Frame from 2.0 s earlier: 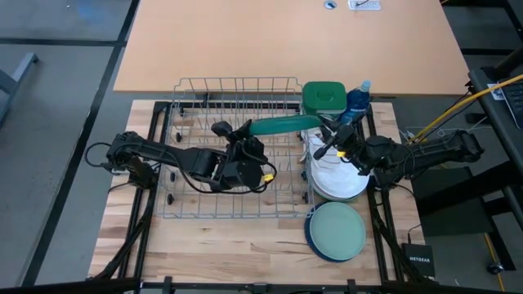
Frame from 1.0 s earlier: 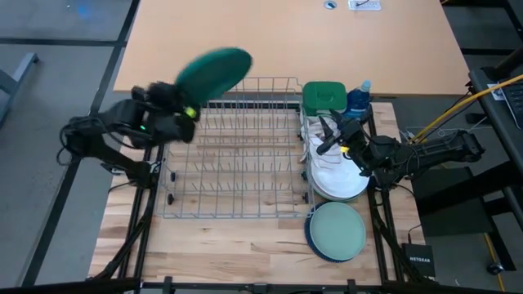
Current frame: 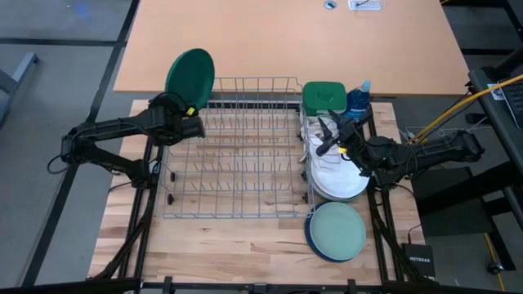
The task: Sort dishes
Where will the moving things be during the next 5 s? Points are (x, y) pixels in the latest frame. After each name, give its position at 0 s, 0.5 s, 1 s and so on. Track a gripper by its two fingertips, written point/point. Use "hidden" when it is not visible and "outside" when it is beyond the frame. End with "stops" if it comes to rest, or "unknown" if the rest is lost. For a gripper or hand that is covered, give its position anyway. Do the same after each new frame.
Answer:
dark green plate: (190, 82) (193, 83) (200, 86) (203, 89) (204, 90) (204, 90) (204, 90) (204, 90) (204, 91) (204, 92) (203, 95)
robot's left gripper: (171, 102)/(172, 102) (175, 103)/(175, 103) (184, 105)/(184, 104) (187, 109)/(187, 109) (188, 109)/(188, 109) (188, 109)/(188, 109) (187, 109)/(188, 109) (188, 109)/(188, 109) (190, 111)/(190, 111) (195, 118)/(195, 118) (199, 126)/(203, 125)
robot's right gripper: (318, 118)/(328, 111) (316, 122)/(325, 114) (316, 123)/(325, 115) (313, 128)/(321, 120) (296, 148)/(302, 139) (306, 161)/(308, 150) (315, 175)/(313, 164) (305, 174)/(303, 164) (301, 175)/(299, 165) stops

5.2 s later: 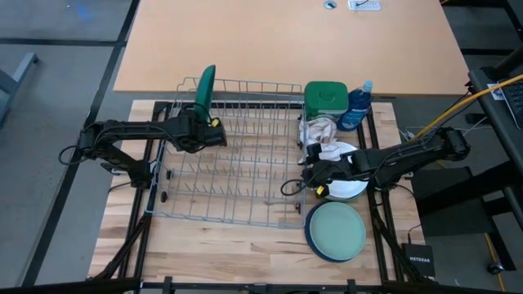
dark green plate: (203, 97) (208, 104) (213, 105) (213, 108) (213, 110) (212, 114) (212, 116) (212, 118) (212, 119) stops
wire dish rack: (232, 155) (232, 155) (232, 155) (233, 156) (235, 156) (236, 158) (238, 161) (238, 162) (239, 163) (239, 164) (235, 165)
robot's left gripper: (200, 128)/(204, 127) (201, 134)/(207, 134) (200, 141)/(210, 141) (201, 143)/(211, 145) (203, 151)/(213, 155) (204, 154)/(213, 159) (204, 155)/(213, 160) (204, 156)/(212, 163) (190, 160)/(198, 166) (176, 160)/(185, 165) (163, 167)/(173, 172)
robot's right gripper: (301, 174)/(299, 164) (301, 174)/(299, 164) (301, 174)/(299, 164) (301, 172)/(300, 162) (302, 173)/(300, 163) (309, 176)/(306, 166) (311, 177)/(308, 167) (313, 180)/(309, 170) stops

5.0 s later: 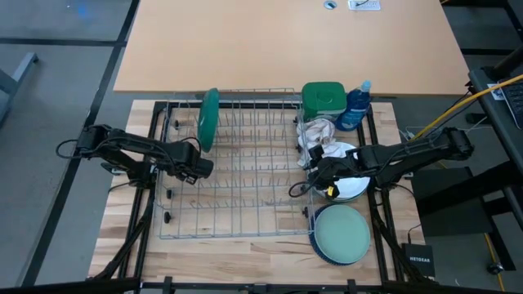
robot's right gripper: (311, 182)/(307, 172) (312, 182)/(308, 173) (311, 180)/(306, 173) (307, 168)/(301, 163) (317, 169)/(313, 161) (329, 180)/(327, 170) (331, 193)/(333, 184) (326, 195)/(330, 188) (326, 196)/(330, 188) stops

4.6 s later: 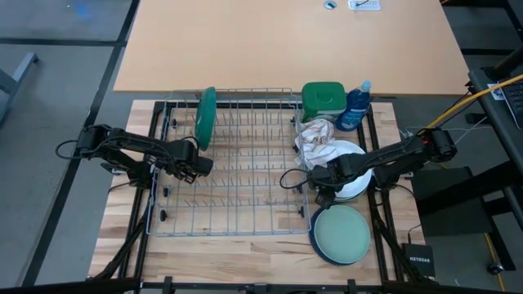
robot's left gripper: (164, 165)/(173, 170) (165, 165)/(174, 170) (165, 165)/(173, 171) (165, 165)/(173, 171) (165, 164)/(173, 171) (166, 162)/(173, 169) (170, 160)/(177, 168) (170, 160)/(177, 168) (186, 152)/(193, 159) (194, 148)/(200, 156) (193, 147)/(200, 155)
robot's right gripper: (326, 195)/(330, 188) (329, 193)/(329, 193) (327, 191)/(328, 191) (344, 196)/(345, 194) (352, 179)/(356, 172) (352, 171)/(356, 164) (352, 170)/(356, 163) (352, 170)/(356, 163) (347, 160)/(351, 153) (341, 148)/(346, 142) (338, 140)/(342, 134)

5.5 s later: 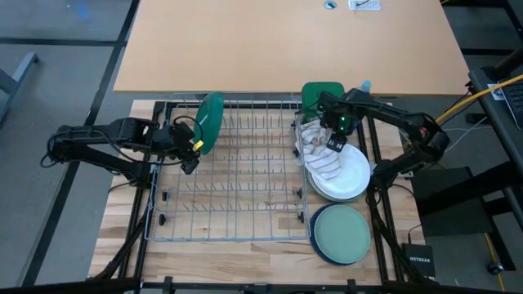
robot's left gripper: (193, 147)/(200, 155) (193, 147)/(200, 155) (193, 147)/(200, 155) (193, 147)/(200, 155) (193, 147)/(200, 155) (193, 147)/(200, 155) (193, 147)/(200, 155) (193, 147)/(200, 155) (197, 145)/(203, 153) (229, 140)/(232, 150) (279, 163)/(278, 176)
robot's right gripper: (339, 144)/(342, 138) (339, 145)/(341, 139) (343, 148)/(345, 142) (344, 148)/(346, 142) (349, 156)/(351, 149) (348, 157)/(349, 155) (350, 153)/(350, 153) (350, 154)/(351, 153) (354, 156)/(355, 155) (349, 156)/(349, 156) (347, 162)/(347, 162)

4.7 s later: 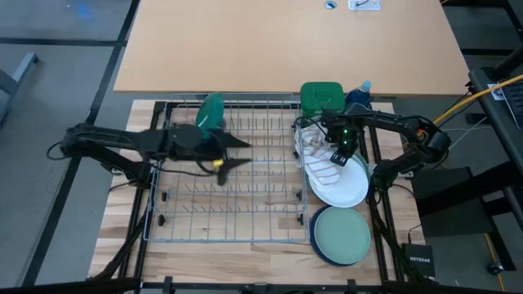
robot's left gripper: (251, 147)/(252, 159) (291, 167)/(288, 180) (297, 174)/(294, 186) (296, 174)/(293, 186) (295, 174)/(292, 187) stops
robot's right gripper: (347, 159)/(348, 158) (346, 162)/(347, 162) (345, 162)/(346, 161) (350, 160)/(351, 159) (357, 163)/(357, 162) (348, 168)/(348, 168) (318, 187)/(318, 186) (319, 200)/(319, 198) (321, 202)/(324, 196) (318, 199)/(322, 193) (319, 196)/(324, 190)

